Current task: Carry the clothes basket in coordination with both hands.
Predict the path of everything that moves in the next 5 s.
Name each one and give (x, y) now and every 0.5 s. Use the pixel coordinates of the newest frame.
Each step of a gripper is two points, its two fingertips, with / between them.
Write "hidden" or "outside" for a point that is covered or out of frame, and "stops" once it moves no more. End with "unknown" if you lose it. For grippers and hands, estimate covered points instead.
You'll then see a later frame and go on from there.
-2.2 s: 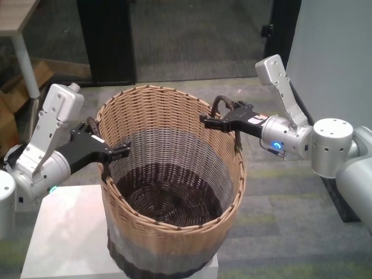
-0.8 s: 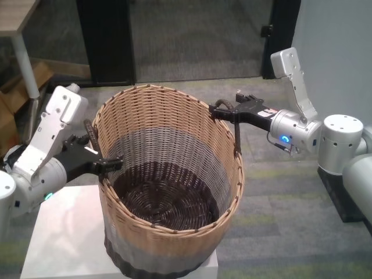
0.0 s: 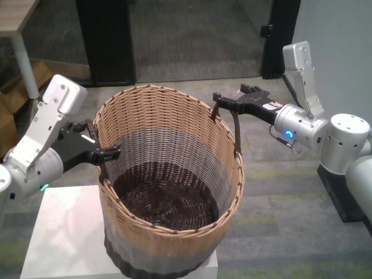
woven wicker clothes basket: (167, 182) (167, 182) (167, 182) (167, 182) (167, 182) (167, 182) (161, 183) (92, 195) hidden hidden hidden
robot's left gripper: (89, 117)/(121, 136) (92, 101)/(124, 122) (98, 77)/(131, 100) (109, 48)/(143, 73) (117, 34)/(151, 61) (115, 35)/(150, 63) stops
robot's right gripper: (213, 96)/(238, 89) (216, 88)/(240, 82) (221, 74)/(247, 68) (231, 58)/(258, 53) (235, 53)/(263, 48) stops

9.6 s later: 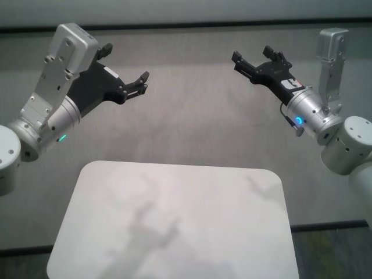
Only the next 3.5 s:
robot's left gripper: (113, 37)/(148, 64) (114, 43)/(148, 69) (121, 63)/(153, 87) (122, 81)/(153, 104) (107, 86)/(140, 100) (98, 100)/(132, 109) (103, 101)/(136, 113) (102, 100)/(135, 112)
robot's right gripper: (234, 54)/(261, 50) (232, 58)/(259, 53) (220, 78)/(246, 72) (213, 95)/(238, 88) (214, 95)/(239, 88) (217, 92)/(242, 87) stops

